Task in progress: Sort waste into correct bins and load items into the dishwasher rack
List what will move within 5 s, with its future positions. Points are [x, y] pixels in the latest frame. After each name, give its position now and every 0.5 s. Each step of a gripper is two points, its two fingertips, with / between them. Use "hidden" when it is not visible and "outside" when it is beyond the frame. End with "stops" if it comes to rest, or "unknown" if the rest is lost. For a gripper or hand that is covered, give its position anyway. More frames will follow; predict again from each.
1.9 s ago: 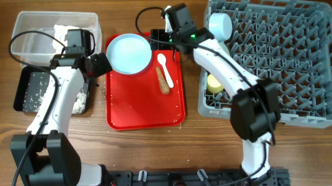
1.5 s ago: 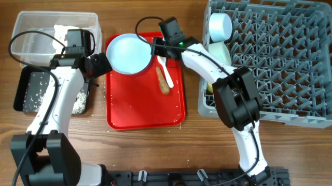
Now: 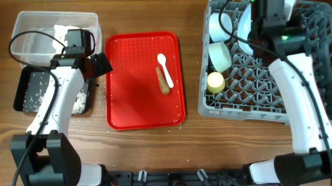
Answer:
light blue plate: [249, 28] [252, 44] stops
carrot: [163, 81] [163, 81] [163, 81] [163, 81] [162, 81] [159, 82] [131, 77] [84, 84] [65, 92] stops
robot's left gripper: [80, 77]/[104, 66] [80, 77]/[104, 66] [80, 77]/[104, 66] [84, 76]/[108, 66] [138, 70]/[161, 63] [155, 83]/[162, 82] [141, 86]/[144, 84] [62, 85]/[64, 82] [63, 99]/[66, 88] [50, 99]/[60, 74] [52, 101]/[62, 74]
robot's right gripper: [290, 23]/[290, 23] [276, 30]/[276, 30] [234, 31]/[264, 27] [219, 25]/[248, 24] [218, 36]/[247, 36] [218, 40]/[247, 40] [218, 39]/[246, 38] [216, 38]/[244, 37] [191, 36]/[217, 32] [155, 45]/[176, 38] [154, 54]/[166, 50]

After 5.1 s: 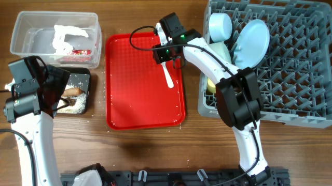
white plastic spoon: [165, 70] [165, 71] [157, 71] [157, 63] [163, 50] [204, 67] [245, 85] [253, 89] stops
robot's right gripper: [154, 57]/[166, 53] [155, 60]/[165, 59] [155, 61]/[155, 61] [159, 58]/[159, 58] [168, 35]/[168, 35] [281, 40]/[281, 40] [270, 72]/[274, 75] [240, 70]/[269, 71] [242, 54]/[273, 50] [225, 97]/[253, 88] [225, 100]/[253, 92]

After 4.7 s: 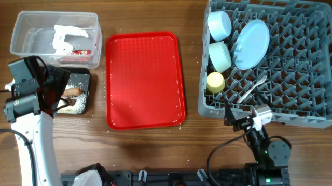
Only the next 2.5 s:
robot's left gripper: [52, 101]/[62, 74] [52, 101]/[62, 74] [53, 83]/[67, 61] [77, 103]/[99, 95] stops

